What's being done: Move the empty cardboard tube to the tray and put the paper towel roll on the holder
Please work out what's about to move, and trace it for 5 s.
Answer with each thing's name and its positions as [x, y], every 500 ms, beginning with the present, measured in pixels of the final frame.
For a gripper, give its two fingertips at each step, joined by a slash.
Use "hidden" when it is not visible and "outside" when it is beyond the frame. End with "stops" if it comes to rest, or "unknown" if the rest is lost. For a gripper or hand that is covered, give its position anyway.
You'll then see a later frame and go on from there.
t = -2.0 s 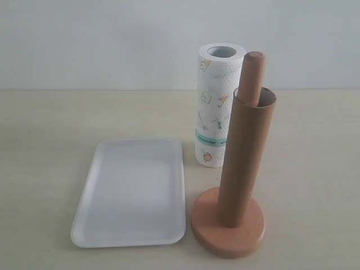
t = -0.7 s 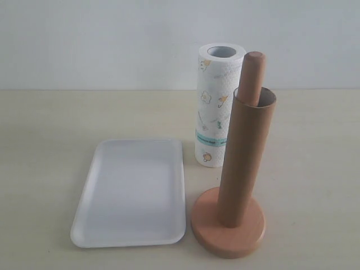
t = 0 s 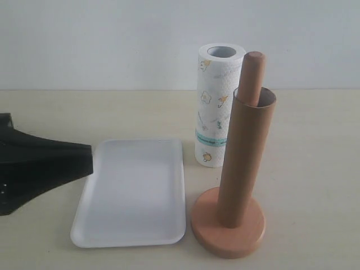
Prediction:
brown cardboard tube: [244, 158] [244, 158] [244, 158] [244, 158] [244, 158] [244, 158] [244, 158] [244, 157] [245, 155] [246, 152] [240, 90]
robot's left gripper: [90, 156]/[90, 159] [135, 175]/[135, 177] [163, 156]/[172, 191] [181, 138]/[198, 183] [221, 143]/[241, 184] [238, 137]/[261, 178] [237, 134]/[260, 174] [252, 131]/[276, 173] [256, 138]/[271, 165] [257, 131]/[273, 157] [264, 69]/[285, 97]

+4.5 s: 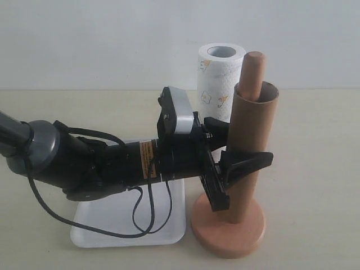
brown cardboard tube: [246, 152] [240, 90] [234, 28] [218, 5] [73, 34] [83, 85] [101, 126] [116, 158] [120, 171] [118, 176] [117, 180]
robot's left gripper: [257, 131]/[273, 157] [264, 69]/[285, 97] outside outside outside [98, 51]/[132, 53] [104, 111]/[132, 109] [113, 146]/[138, 143] [118, 154]/[142, 151] [115, 155]/[143, 153] [113, 158]/[141, 156]

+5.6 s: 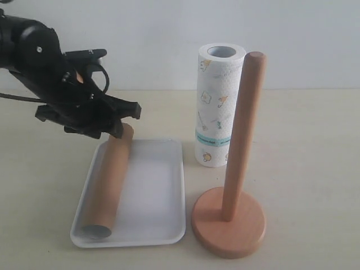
robot's left gripper: [103, 134]/[125, 133] [79, 97]/[82, 97] [19, 97]/[21, 96] outside outside outside outside stops

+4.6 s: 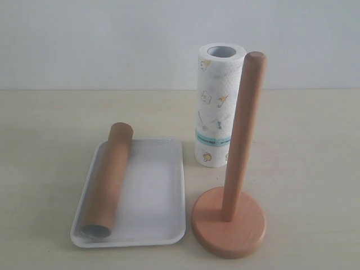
robot's right gripper: outside outside [325, 55]/[325, 55] [321, 65]/[321, 65] [324, 71]/[324, 71] [276, 93]/[279, 90] [245, 102]/[271, 82] [240, 100]/[263, 83] [240, 94]/[264, 79] [234, 95]/[257, 80] [213, 104]/[240, 85]

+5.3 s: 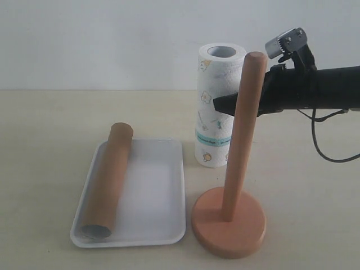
white patterned paper towel roll: [218, 105] [218, 105] [218, 105] [218, 105] [220, 103] [255, 27] hidden hidden [285, 5] [292, 14] [292, 12]
robot's right gripper: [214, 105]/[242, 86] [205, 108]/[234, 89] [203, 106]/[232, 89] [202, 107]/[231, 91] [206, 103]/[228, 92] [241, 3]/outside outside stops

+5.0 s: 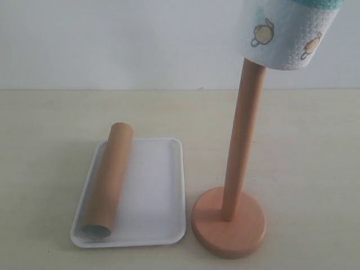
white patterned paper towel roll: [292, 12] [288, 17] [284, 22] [281, 33] [267, 45] [261, 54] [255, 63] [251, 75] [251, 89] [251, 108] [246, 134]
robot's right gripper: outside outside outside outside outside [240, 26]/[279, 26] [235, 36]/[274, 34] [233, 46]/[270, 41] [220, 72]/[258, 59] [226, 96]/[265, 85] [222, 127]/[258, 116]

